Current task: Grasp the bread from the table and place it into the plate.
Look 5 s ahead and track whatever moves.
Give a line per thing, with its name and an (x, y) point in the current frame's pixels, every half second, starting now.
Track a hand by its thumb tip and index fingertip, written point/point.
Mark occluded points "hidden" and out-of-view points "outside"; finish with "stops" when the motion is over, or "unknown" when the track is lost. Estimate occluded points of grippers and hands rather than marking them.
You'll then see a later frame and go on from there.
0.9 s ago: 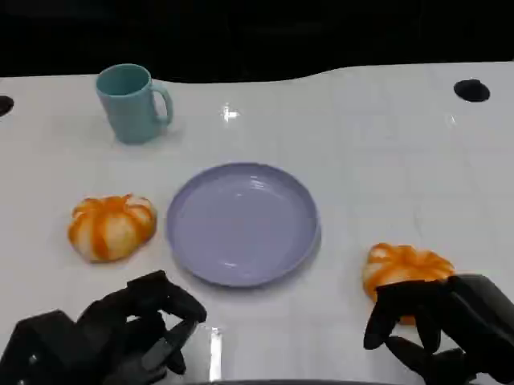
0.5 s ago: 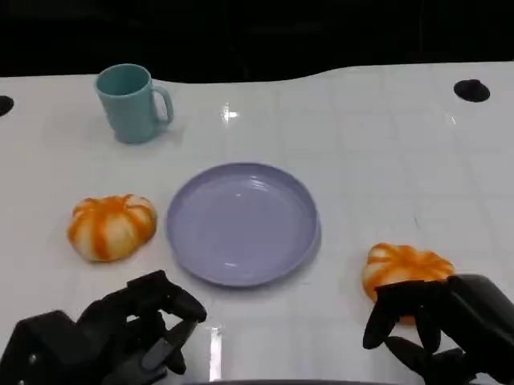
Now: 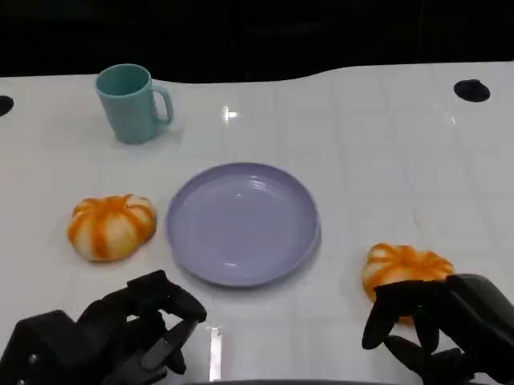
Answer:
orange-striped bread bun: (408, 283) (408, 283) (408, 283) (408, 283) (407, 283) (399, 276) (382, 270) (361, 261) (330, 239) (301, 224) (292, 212)
left robot hand: (192, 322)/(202, 318) (194, 320)/(203, 317) (194, 323)/(204, 319) (195, 327)/(204, 323) (197, 334)/(208, 330) (199, 337)/(209, 334) (202, 337)/(212, 333) stops
right robot hand: (386, 339)/(367, 346) (385, 328)/(353, 308) (397, 333)/(364, 271) (408, 337)/(373, 244) (402, 334)/(371, 258) (382, 323)/(357, 256) (367, 312)/(342, 270) (348, 299)/(325, 276) (314, 279)/(293, 254) (284, 264)/(268, 234) (275, 248)/(261, 215)

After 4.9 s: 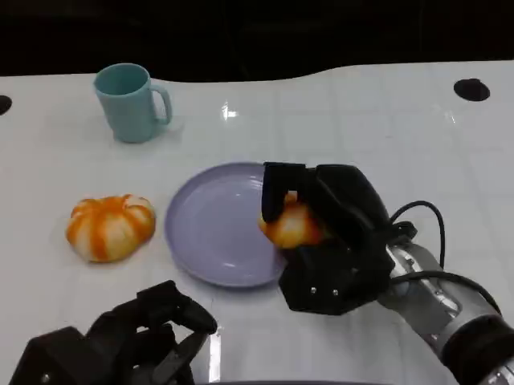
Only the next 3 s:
orange-striped bread bun: (299, 213) (265, 208) (255, 220) (259, 241) stops
left robot hand: (202, 334)/(213, 330) (202, 331)/(213, 328) (204, 332)/(214, 329) (207, 334)/(217, 330) (209, 331)/(218, 327) (204, 326)/(215, 322) (202, 322)/(214, 318)
right robot hand: (281, 250)/(269, 219) (251, 240)/(227, 199) (248, 245)/(217, 184) (267, 261)/(234, 178) (306, 285)/(271, 209) (337, 298)/(319, 295) (376, 338)/(358, 343)

